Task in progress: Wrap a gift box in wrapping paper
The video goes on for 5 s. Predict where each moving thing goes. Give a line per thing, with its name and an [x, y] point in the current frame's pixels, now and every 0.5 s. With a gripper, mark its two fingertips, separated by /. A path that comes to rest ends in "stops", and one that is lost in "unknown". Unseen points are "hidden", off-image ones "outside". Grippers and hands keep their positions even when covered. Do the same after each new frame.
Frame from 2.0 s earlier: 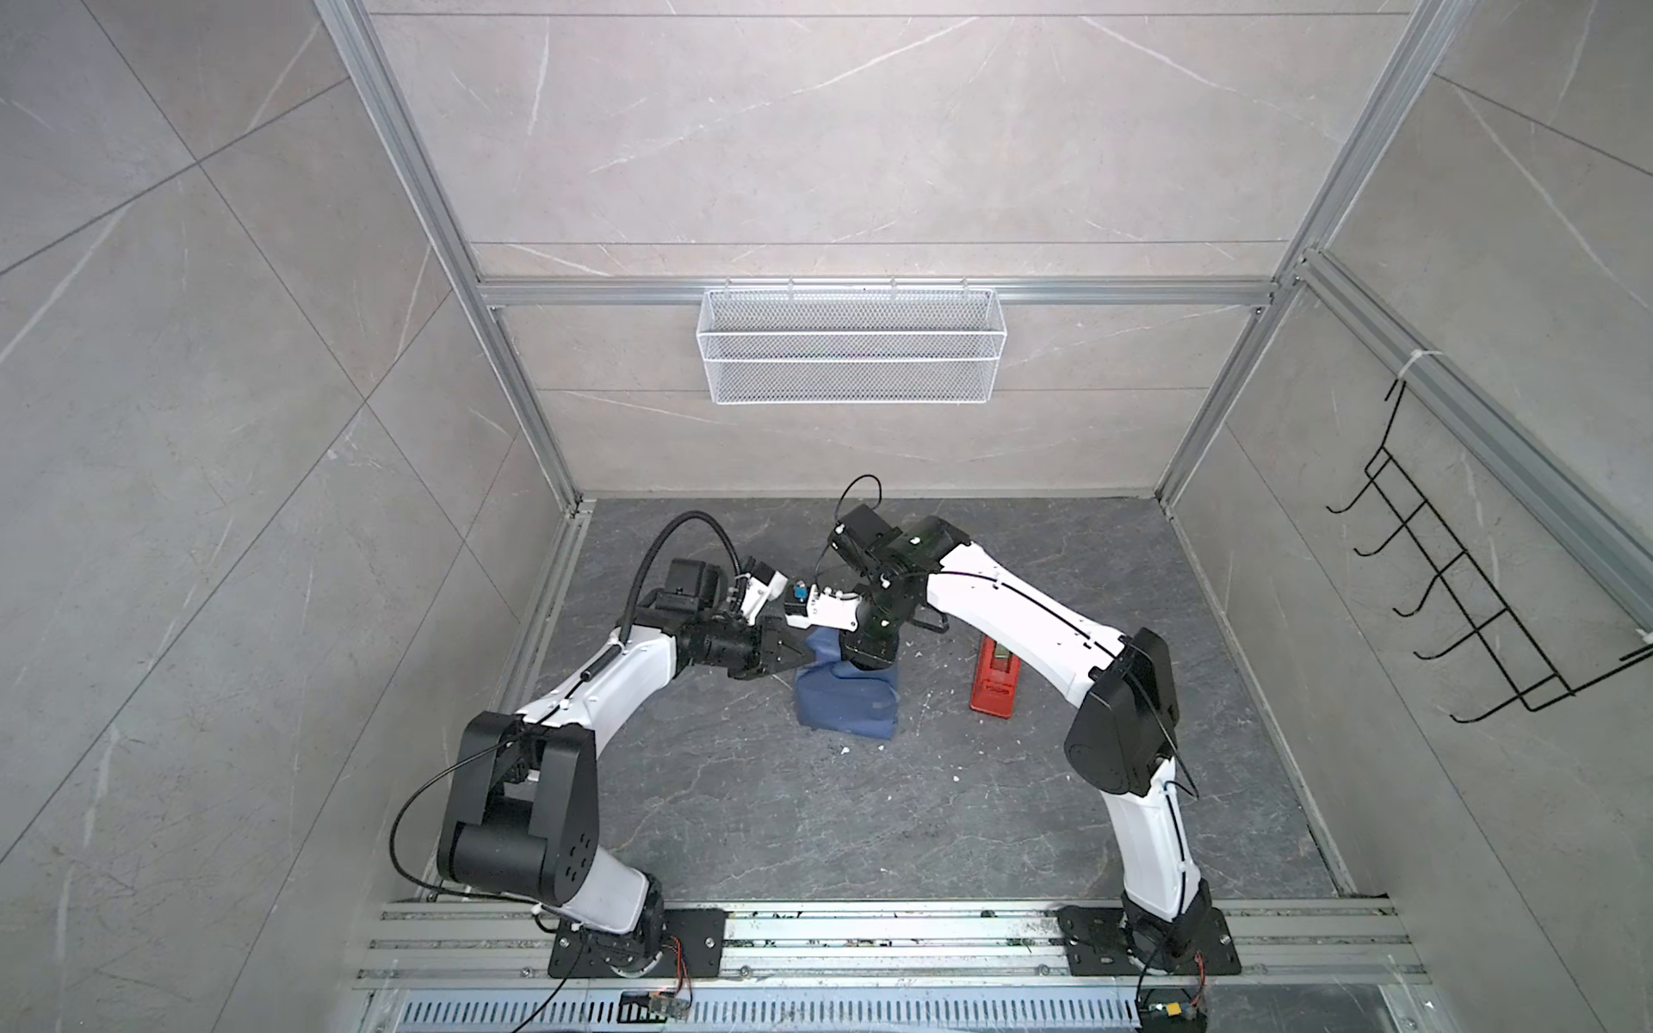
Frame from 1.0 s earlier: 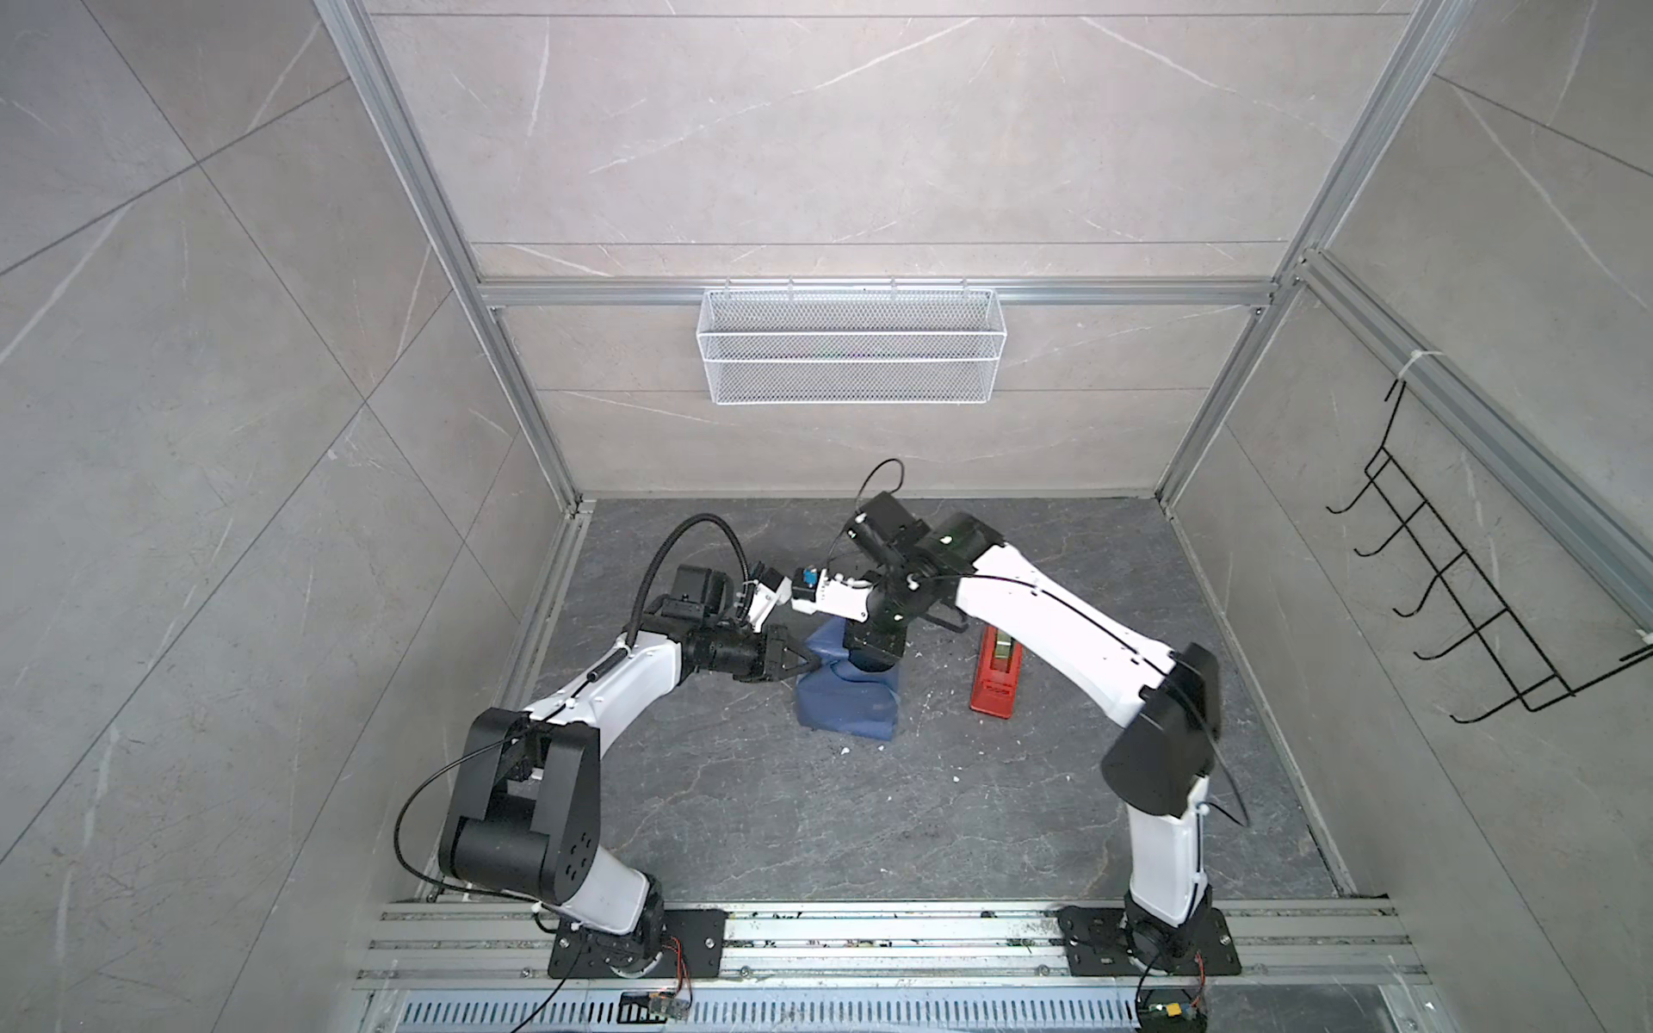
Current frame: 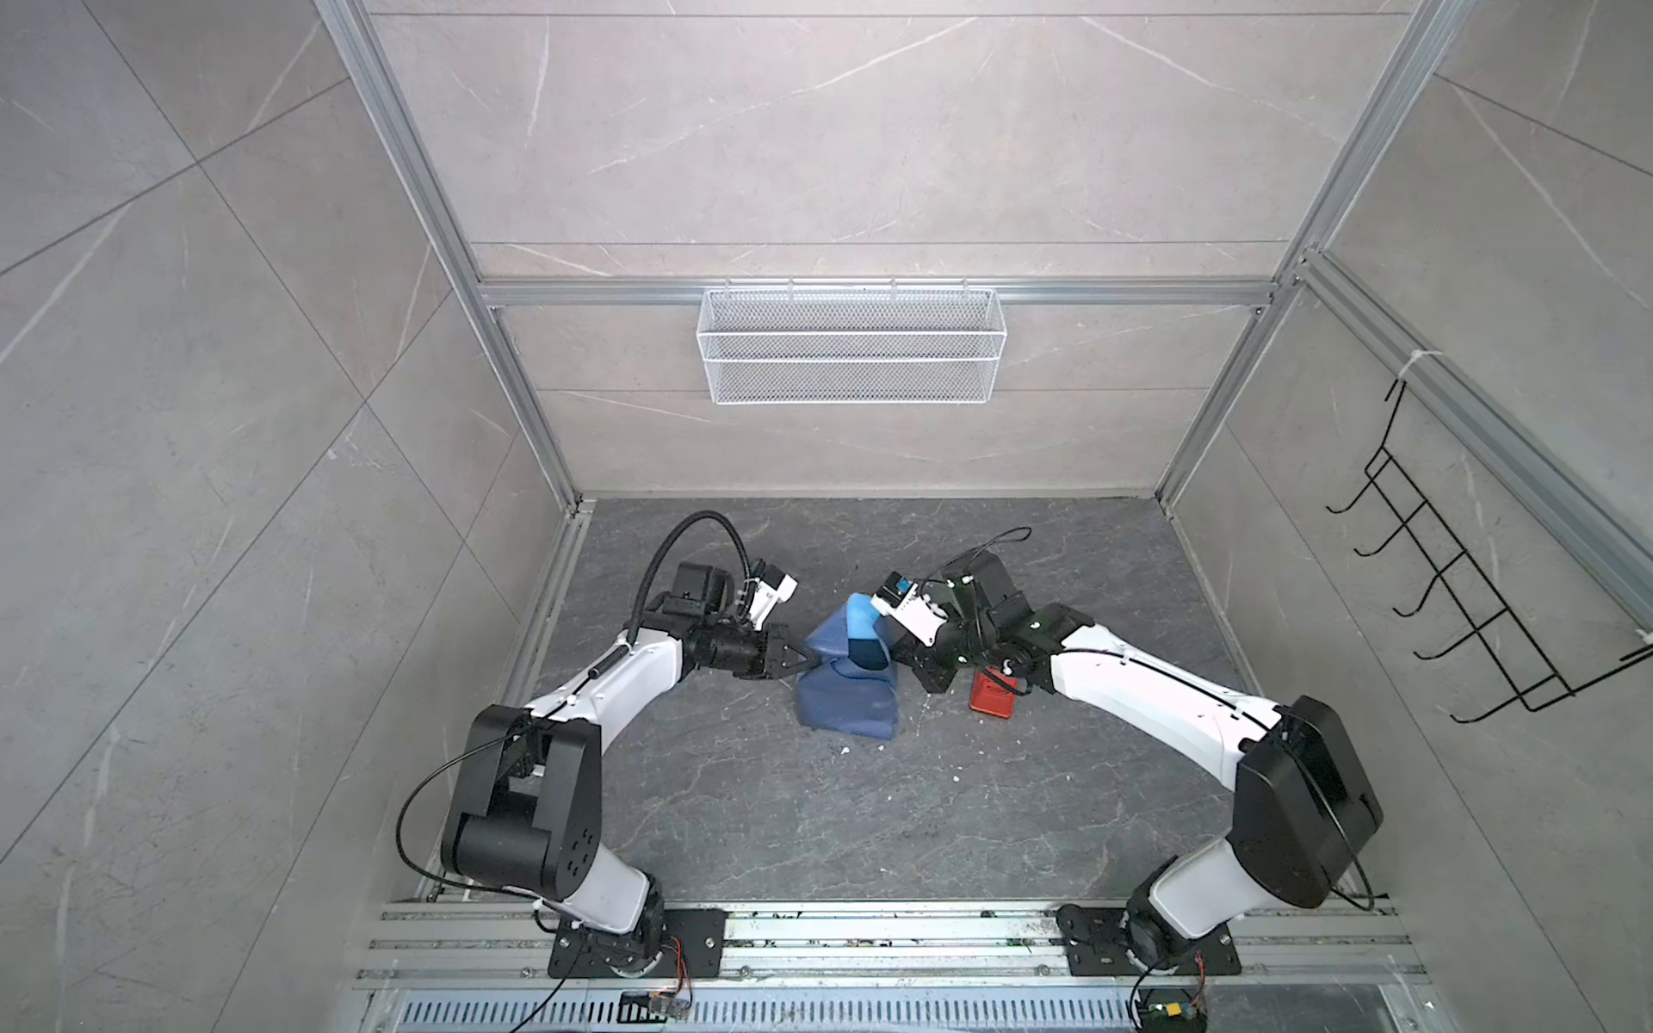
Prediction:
robot's right gripper: [892, 655]/[892, 653] [874, 653]/[875, 652] [897, 674]/[897, 673] [881, 665]/[881, 664] [871, 664]/[872, 663] [851, 661]/[851, 660] [850, 665]/[850, 664] [850, 664]/[851, 663] [854, 666]/[854, 666] [885, 646]/[887, 639] [877, 750]/[904, 691]

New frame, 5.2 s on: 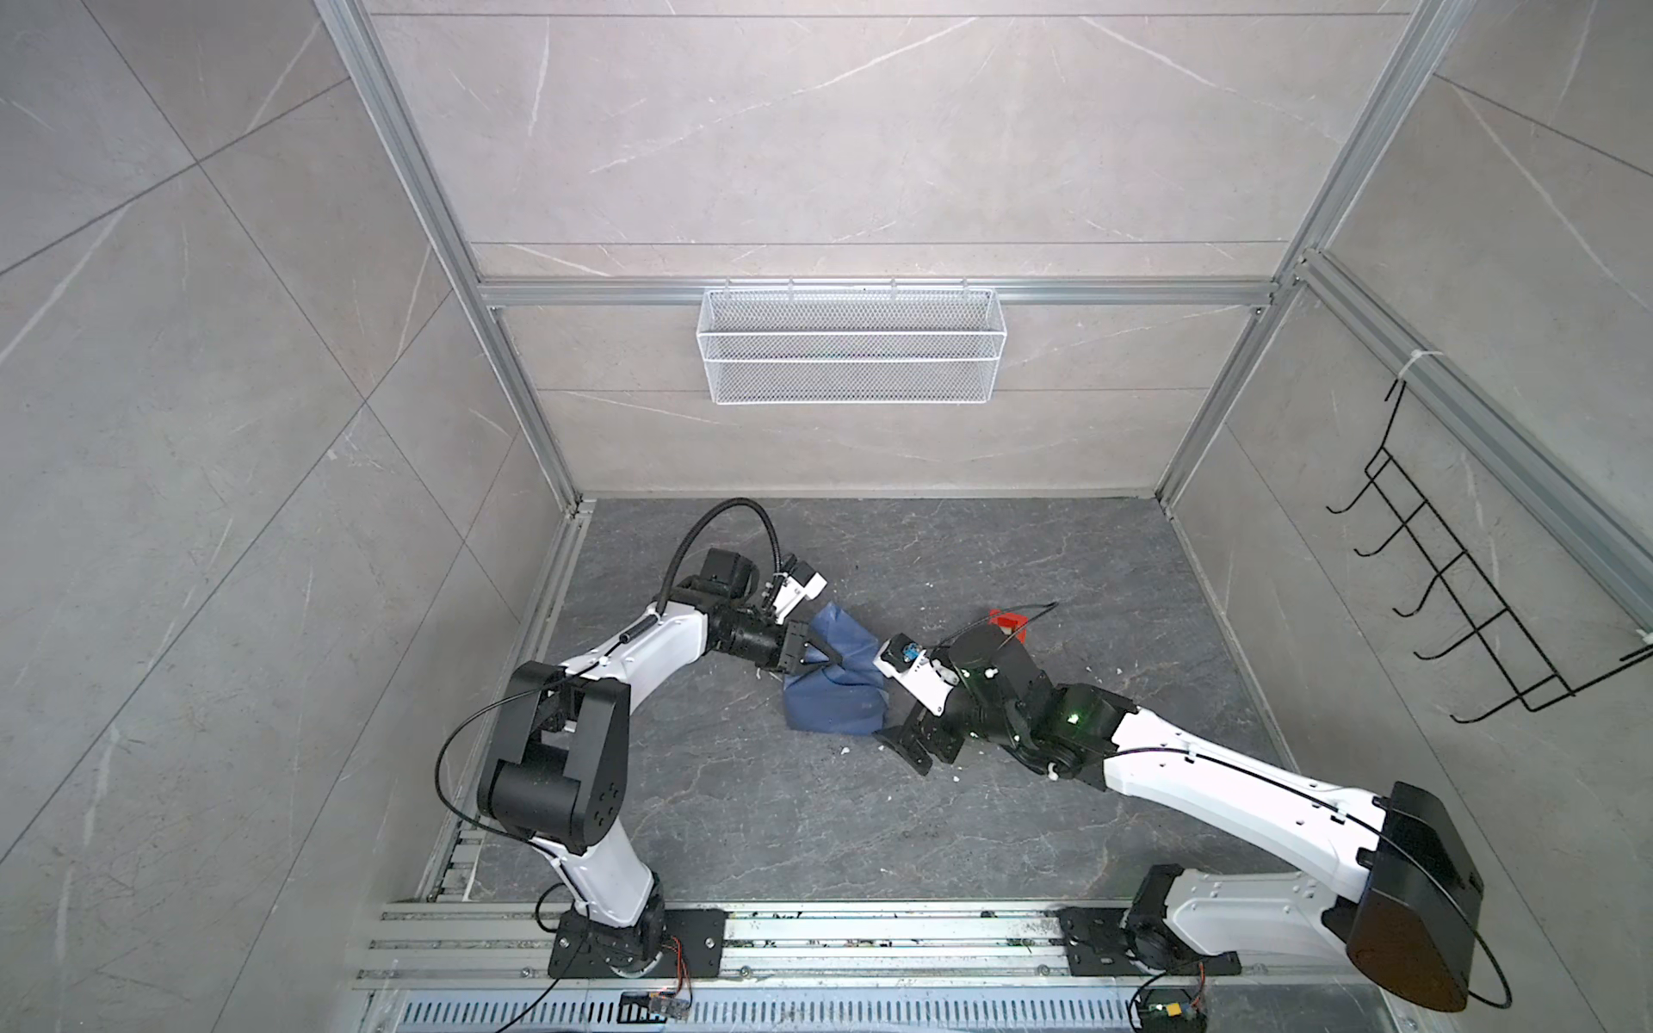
robot's right gripper: [877, 734]/[912, 674] [878, 714]/[892, 688] [880, 683]/[885, 674] [885, 670]/[887, 664] [875, 693]/[898, 636] [944, 664]/[993, 612] [951, 650]/[1009, 611] [927, 682]/[975, 632] [882, 699]/[910, 650] [880, 729]/[902, 673] [875, 699]/[882, 680]

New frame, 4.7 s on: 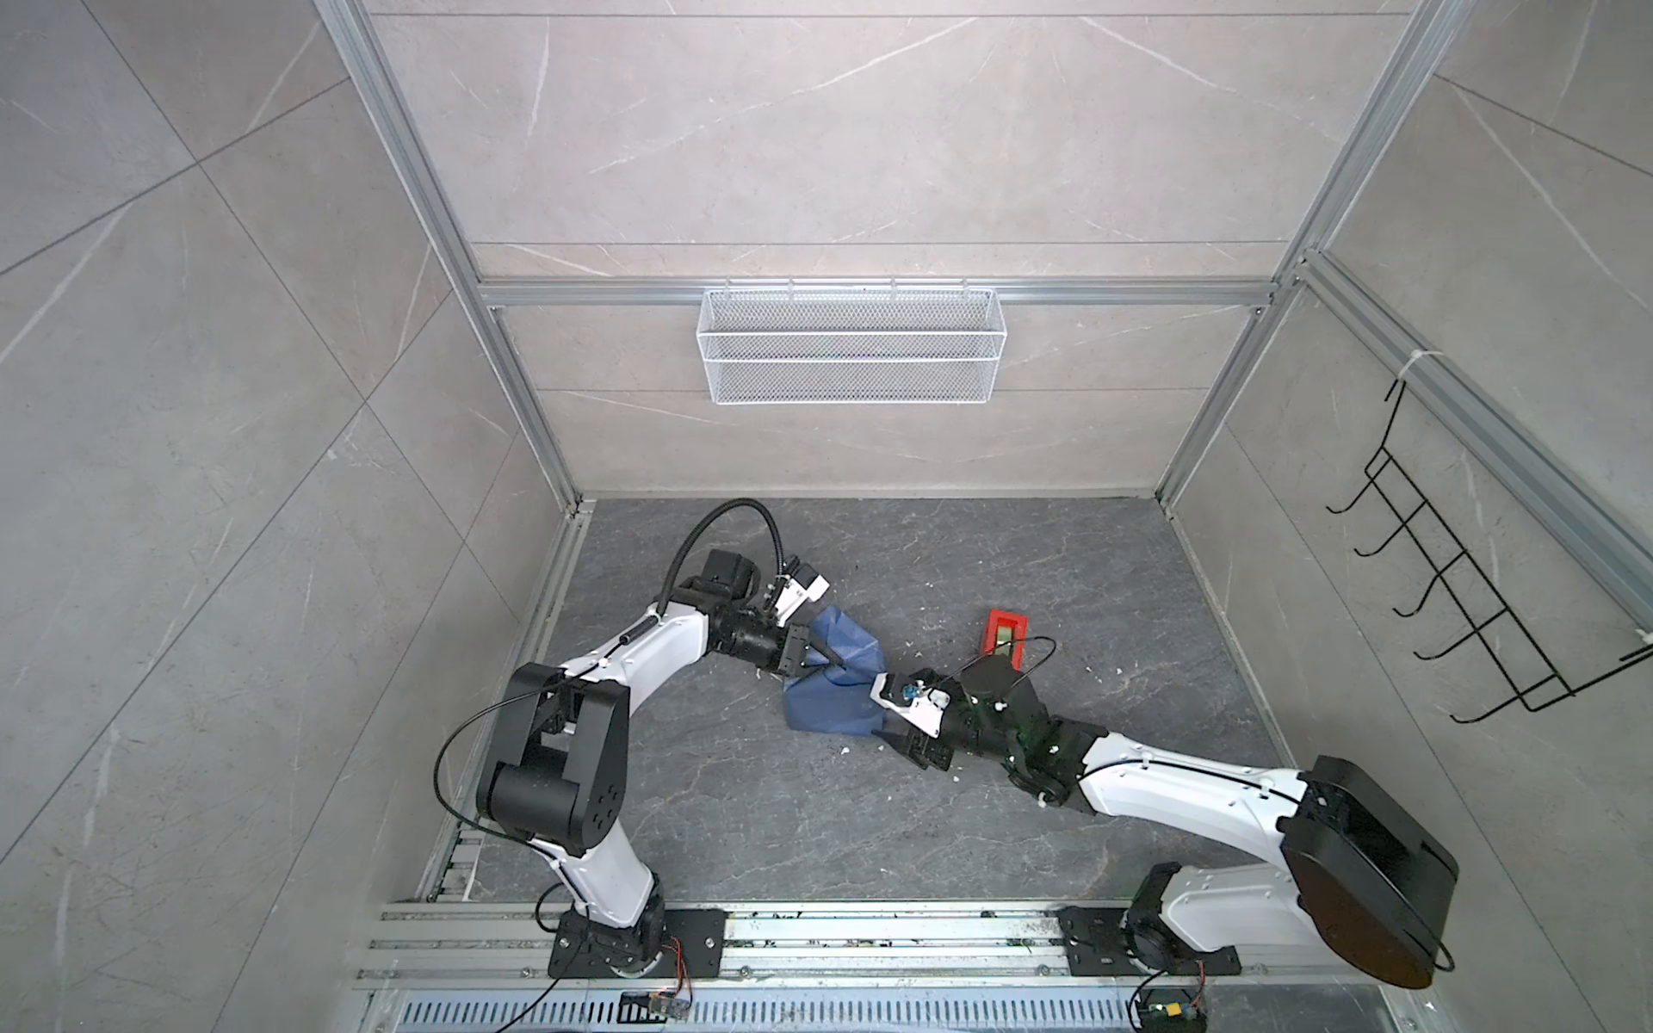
robot's right gripper: [875, 731]/[891, 686] [876, 693]/[881, 678] [880, 684]/[880, 682] [882, 685]/[882, 683] [884, 677]/[886, 670] [910, 691]/[920, 666] [873, 740]/[880, 719] [868, 694]/[880, 671] [859, 694]/[873, 662] stops

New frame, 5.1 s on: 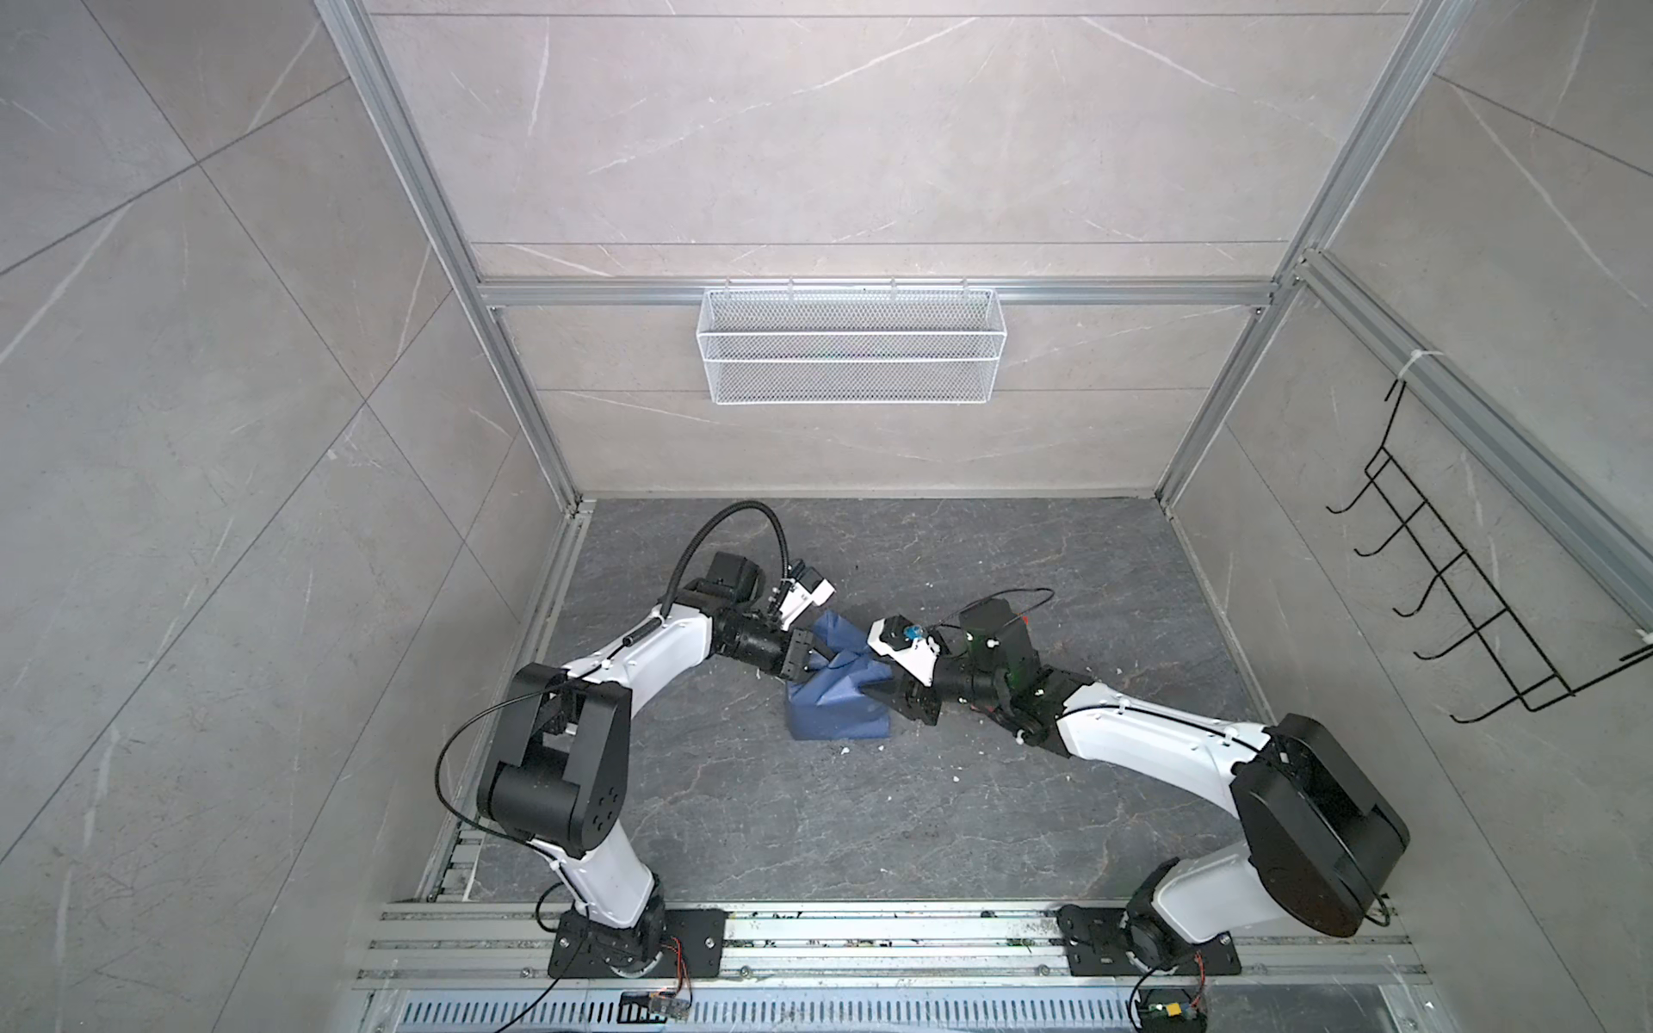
robot's left gripper: [843, 669]/[843, 669] [843, 669]/[843, 669] [843, 670]/[843, 670] [843, 670]/[843, 671] [843, 670]/[843, 671] [843, 671]/[843, 671] [843, 672]/[843, 672] [842, 673]/[843, 674] [839, 674]/[840, 674] [825, 642]/[833, 650] [839, 671]/[847, 705]
robot's right gripper: [860, 688]/[870, 657] [854, 672]/[855, 637] [848, 683]/[846, 673] [851, 698]/[842, 668] [831, 708]/[819, 669] [821, 717]/[812, 687] [823, 700]/[822, 698] [831, 692]/[830, 691] [884, 717]/[876, 677] [892, 701]/[896, 668] [884, 680]/[888, 662]

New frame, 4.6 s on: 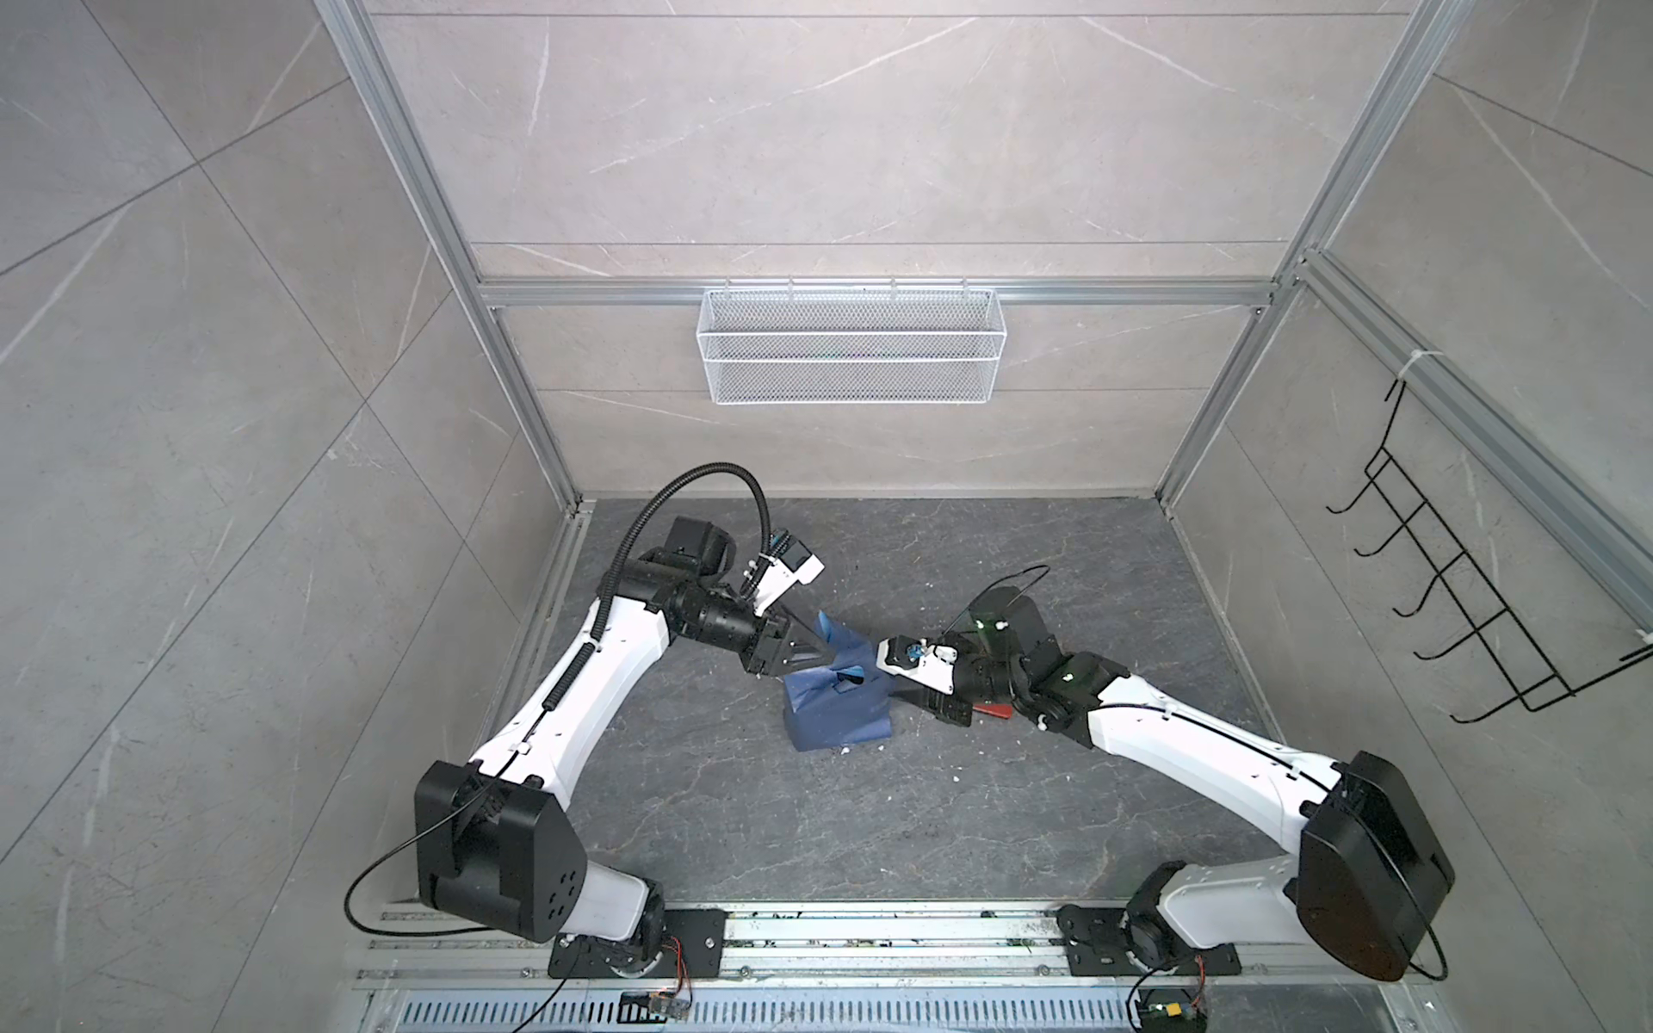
robot's left gripper: [823, 645]/[832, 657] [842, 675]/[851, 710] [862, 675]/[872, 709] [871, 684]/[874, 692] [872, 686]/[872, 687] [862, 666]/[870, 693] [817, 668]/[825, 699] [806, 699]/[808, 705] [791, 681]/[794, 687] [773, 658]/[780, 672] [767, 690]/[768, 718]
robot's right gripper: [891, 695]/[896, 664] [883, 682]/[886, 666] [881, 686]/[881, 682] [884, 685]/[884, 682] [913, 716]/[917, 704] [892, 732]/[897, 715] [887, 675]/[894, 649] [876, 670]/[877, 652] [897, 658]/[899, 650] [870, 706]/[872, 699] [877, 681]/[877, 680]

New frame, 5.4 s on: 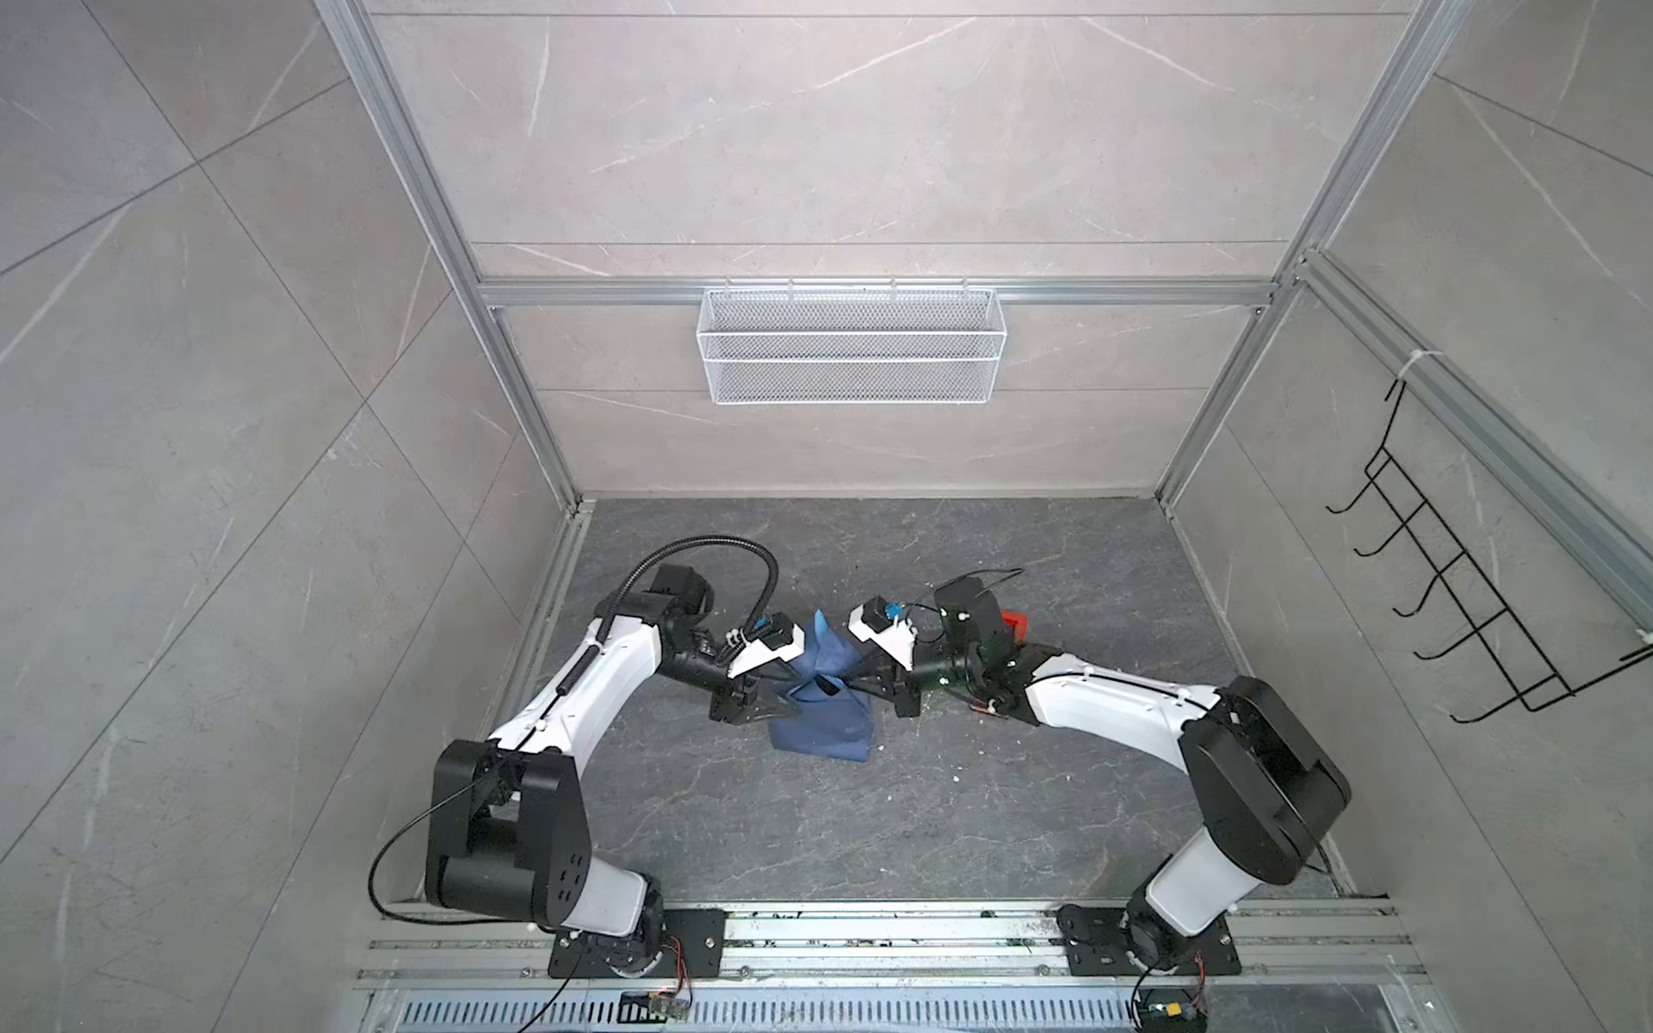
robot's left gripper: [797, 677]/[796, 711] [822, 673]/[814, 712] [840, 680]/[829, 717] [840, 698]/[840, 699] stops
robot's right gripper: [840, 680]/[840, 679] [828, 685]/[828, 684] [828, 687]/[828, 686] [828, 688]/[828, 686] [880, 674]/[881, 672] [853, 732]/[855, 724] [852, 717]/[857, 705] [849, 710]/[856, 692] [839, 714]/[848, 686] [838, 709]/[843, 690] [841, 708]/[842, 700]

